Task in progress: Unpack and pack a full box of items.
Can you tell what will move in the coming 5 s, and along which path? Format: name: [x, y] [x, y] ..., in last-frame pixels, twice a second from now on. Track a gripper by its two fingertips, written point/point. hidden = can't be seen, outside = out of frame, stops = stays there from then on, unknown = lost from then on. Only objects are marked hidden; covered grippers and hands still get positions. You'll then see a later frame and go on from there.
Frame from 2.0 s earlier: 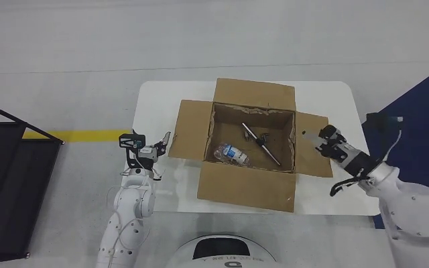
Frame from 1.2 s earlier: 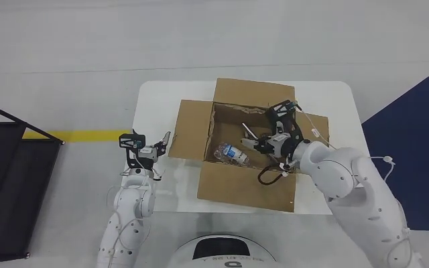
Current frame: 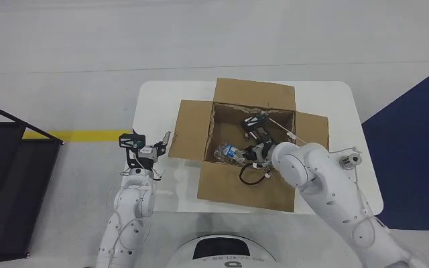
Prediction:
metal rod: [261, 144] [261, 144] [261, 145] [260, 146] [262, 141] [323, 123] [342, 124] [339, 139] [334, 156] [331, 164] [329, 165]
clear plastic bottle: [233, 155] [233, 155] [233, 154] [233, 154] [239, 148] stops
robot's right gripper: [234, 153]/[267, 137] [243, 146]/[268, 134] [248, 145]/[261, 138] [253, 144]/[259, 141] [254, 138]/[255, 138] [316, 109]/[317, 109] [328, 118]/[329, 118] [352, 154]/[352, 154] [328, 161]/[329, 161] stops

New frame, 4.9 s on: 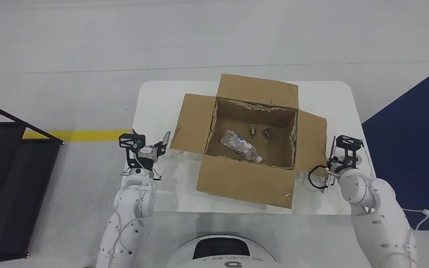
small brass fitting: [253, 132] [253, 132] [253, 132] [253, 132] [253, 132] [249, 131] [244, 130] [246, 129] hidden hidden [247, 129]
robot's right gripper: [328, 159]/[329, 159] [321, 159]/[330, 162] [317, 160]/[334, 165] [330, 158]/[346, 164] [340, 144]/[356, 148] [289, 137]/[308, 138] [261, 133]/[282, 130] [256, 129]/[295, 120] [251, 130]/[292, 116] [229, 135]/[261, 116] [249, 134]/[266, 126]

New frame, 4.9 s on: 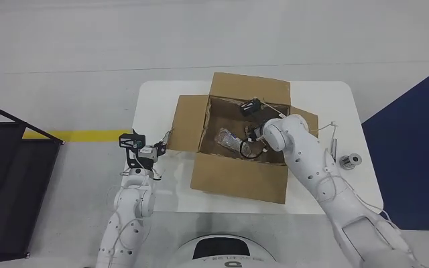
small gray metal part: [260, 131] [260, 131] [257, 129] [287, 144] [316, 159] [333, 171] [332, 178] [332, 182] [332, 182] [332, 182] [338, 182]
robot's right gripper: [245, 135]/[267, 124] [254, 134]/[259, 132] [256, 130]/[257, 130] [272, 123]/[273, 123] [329, 153]/[330, 153] [332, 179]/[333, 179] [329, 184]/[330, 184] stops

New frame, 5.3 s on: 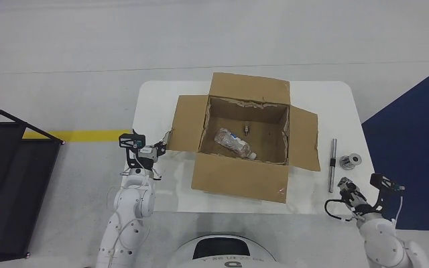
robot's right gripper: [343, 183]/[343, 183] [340, 182]/[341, 182] [340, 180]/[343, 182] [343, 177]/[356, 187] [338, 180]/[365, 198] [315, 163]/[342, 165] [258, 155]/[289, 147] [235, 144]/[264, 139] [223, 126]/[253, 131] [230, 123]/[257, 126] [238, 125]/[253, 127]

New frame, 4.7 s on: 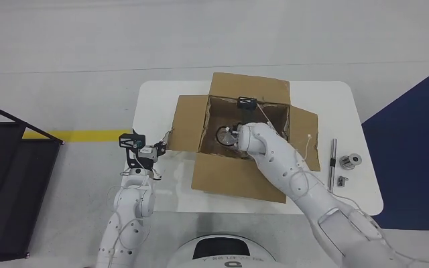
small brass fitting: hidden hidden [250, 115] [282, 109] [289, 109] [289, 109] [289, 109] [322, 126] [338, 141] [325, 148] [324, 153]
robot's right gripper: [232, 124]/[253, 126] [243, 124]/[245, 125] [244, 118]/[246, 118] [285, 112]/[286, 112] [285, 112]/[287, 112] [285, 112]/[287, 112] [285, 112]/[287, 112] [333, 123]/[334, 124] [331, 142]/[332, 143] [321, 147]/[322, 147] [325, 150]/[328, 152]

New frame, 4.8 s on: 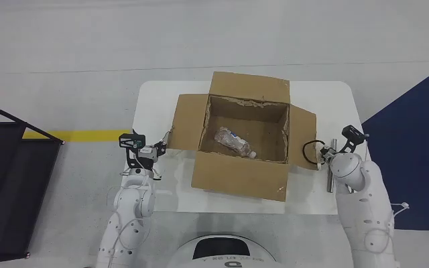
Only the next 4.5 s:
open cardboard box: [245, 133] [245, 133] [245, 133] [245, 133] [245, 133] [245, 133] [245, 133] [243, 133] [236, 133] [231, 132]
clear plastic bottle: [235, 142] [235, 142] [235, 142] [235, 142] [235, 142] [235, 142] [235, 142] [233, 142] [220, 141] [216, 134]
robot's right gripper: [325, 150]/[326, 151] [321, 148]/[332, 156] [342, 130]/[357, 145] [277, 138]/[295, 139] [247, 147]/[280, 135] [208, 141]/[236, 123] [219, 143]/[239, 131] [222, 144]/[234, 137] [210, 139]/[214, 136] [213, 131]/[218, 127]

